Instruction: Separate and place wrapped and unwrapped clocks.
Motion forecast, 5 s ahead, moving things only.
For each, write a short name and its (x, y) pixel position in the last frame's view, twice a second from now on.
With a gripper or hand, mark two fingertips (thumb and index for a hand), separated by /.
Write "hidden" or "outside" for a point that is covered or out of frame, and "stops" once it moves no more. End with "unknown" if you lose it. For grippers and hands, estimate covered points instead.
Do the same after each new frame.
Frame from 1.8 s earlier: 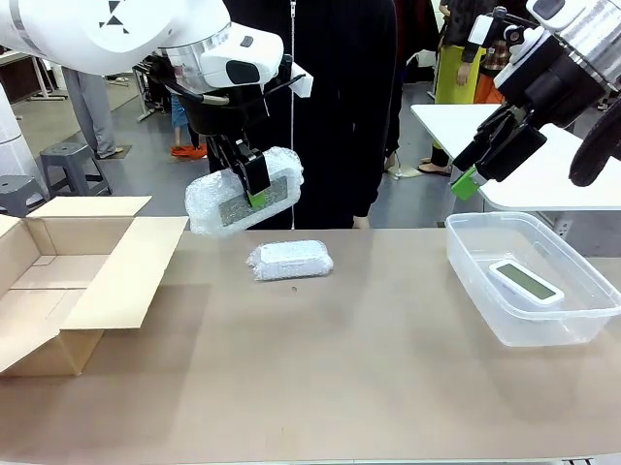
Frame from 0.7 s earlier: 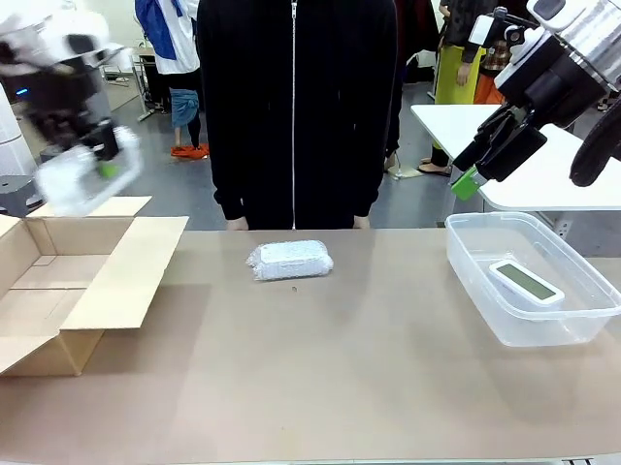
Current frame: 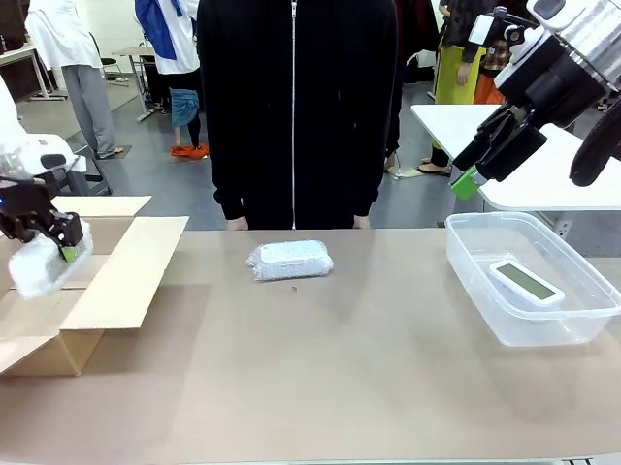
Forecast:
bubble-wrapped clock: (50, 259) (63, 279) (67, 288) stops
robot's left gripper: (71, 258)/(45, 255) (82, 277)/(57, 274) (90, 280)/(55, 277) (77, 241)/(31, 237) (34, 167)/outside (30, 167)/outside (24, 156)/outside stops

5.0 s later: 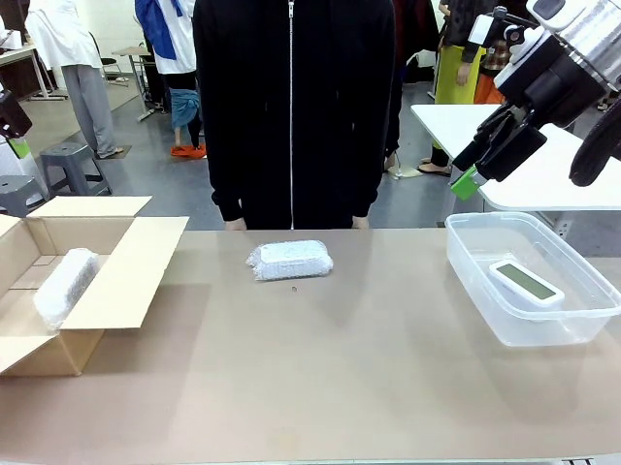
hand on the right: (352, 236)/(358, 243) (353, 237)/(359, 244) (354, 237)/(360, 244) (354, 238)/(360, 245) (353, 238)/(359, 245) (353, 237)/(358, 244) (354, 235)/(360, 242) (354, 234)/(360, 241) (354, 206)/(362, 212) (354, 200)/(363, 205) (355, 213)/(362, 218)

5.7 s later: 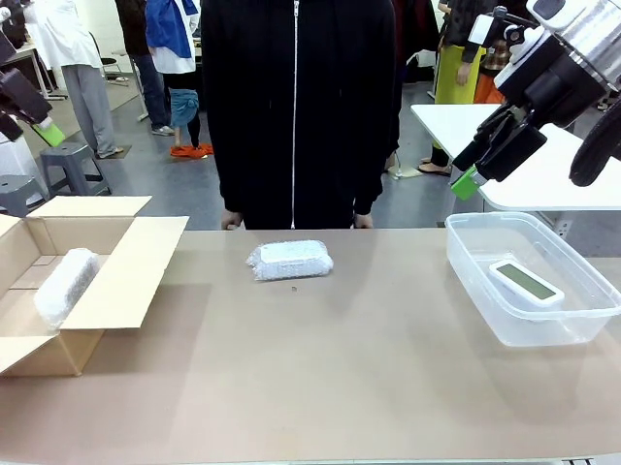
hand on the right: (355, 232)/(362, 237) (355, 232)/(361, 238) (354, 232)/(361, 239) (353, 230)/(360, 236) (352, 227)/(358, 232) (317, 200)/(327, 217) (290, 181)/(304, 206) (292, 184)/(303, 211) (292, 186)/(299, 216) (295, 186)/(304, 216) (298, 187)/(306, 216)
robot's left gripper: (57, 144)/(21, 139) outside (10, 211)/(26, 194) (21, 191)/(17, 160) (23, 192)/(20, 161) (23, 191)/(20, 161) (23, 191)/(20, 161) (23, 191)/(20, 161) (23, 191)/(20, 161) (146, 199)/(159, 165) (255, 219)/(264, 186)

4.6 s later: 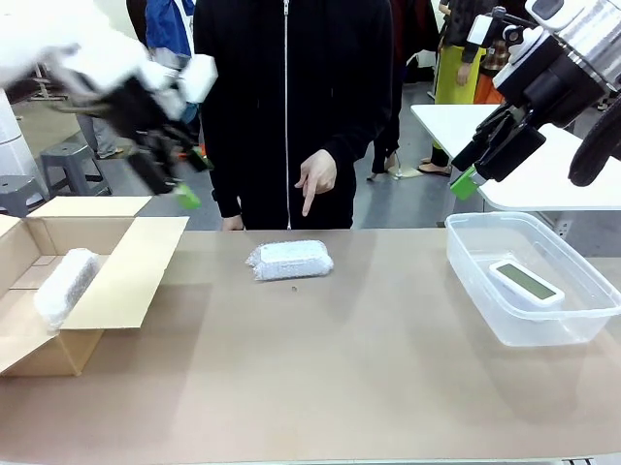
robot's left gripper: (186, 205)/(199, 171) (255, 220)/(264, 187) (258, 220)/(267, 187) (287, 226)/(284, 199) (290, 247)/(287, 223) (291, 263)/(288, 239) (298, 263)/(297, 238) (299, 267)/(298, 243) (299, 270)/(299, 247) (299, 273)/(298, 253) (298, 266)/(298, 251)

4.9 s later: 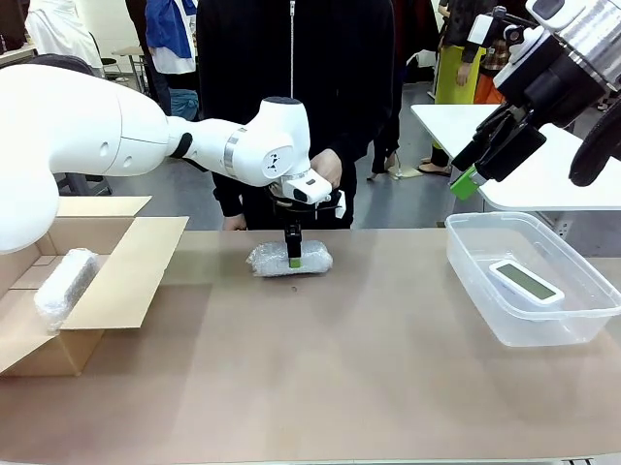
bubble-wrapped clock: (290, 259) (291, 257) (286, 227) (271, 208) (267, 205) (268, 206) (269, 205) (224, 216) (149, 233) (74, 250) (45, 261)
hand on the right: (304, 184)/(313, 213) (303, 184)/(312, 213) (329, 173)/(339, 190) (357, 209)/(364, 215) (354, 231)/(360, 238) stops
robot's left gripper: (298, 266)/(298, 252) (299, 263)/(298, 245) (296, 231)/(295, 211) (276, 211)/(274, 190) (276, 212)/(273, 192) (277, 211)/(274, 191) (277, 211)/(274, 191) (255, 194)/(244, 177) (146, 186)/(113, 180) (76, 236)/(34, 234) (76, 258)/(32, 256)

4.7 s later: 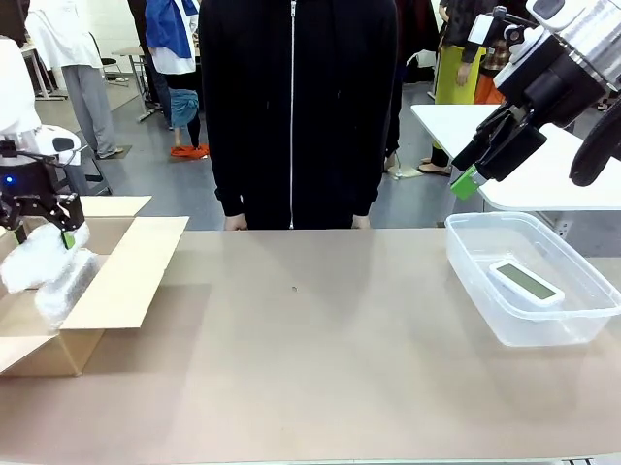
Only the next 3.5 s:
bubble-wrapped clock: (44, 257) (46, 263) (49, 268) stops
robot's left gripper: (71, 246)/(29, 245) (76, 259)/(33, 257) (81, 255)/(34, 253) (67, 201)/(17, 201) (56, 177)/(5, 177) stops

